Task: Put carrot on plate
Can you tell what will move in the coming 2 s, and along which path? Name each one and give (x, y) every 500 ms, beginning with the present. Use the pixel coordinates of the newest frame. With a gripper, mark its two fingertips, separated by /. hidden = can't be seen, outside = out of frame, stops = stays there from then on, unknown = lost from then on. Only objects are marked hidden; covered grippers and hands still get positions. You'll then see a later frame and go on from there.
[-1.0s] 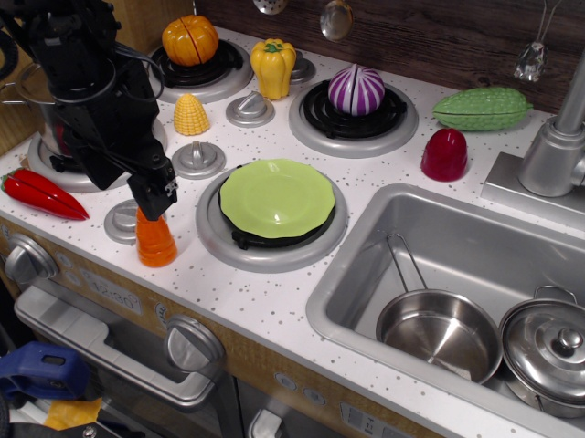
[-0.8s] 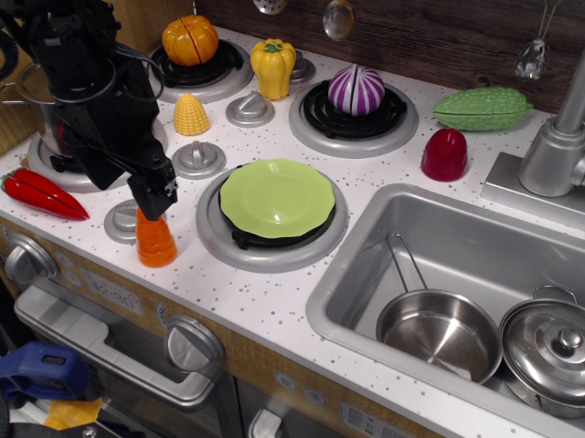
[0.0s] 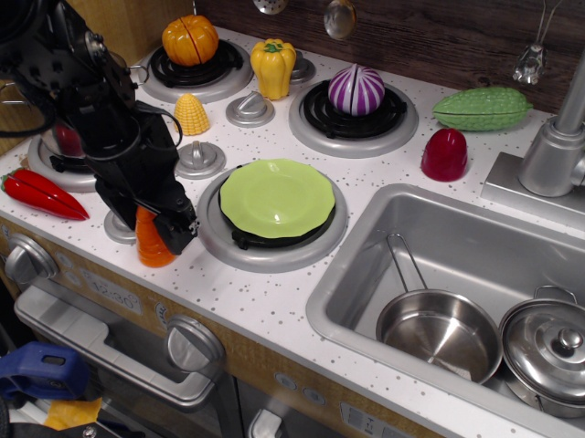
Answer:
orange toy carrot: (155, 237) (154, 239) (184, 173) (252, 157) (279, 165)
black robot gripper: (131, 227)/(176, 253) (131, 234)/(165, 252) (164, 168)/(195, 185) (231, 153)/(263, 171) (258, 161)/(289, 177)

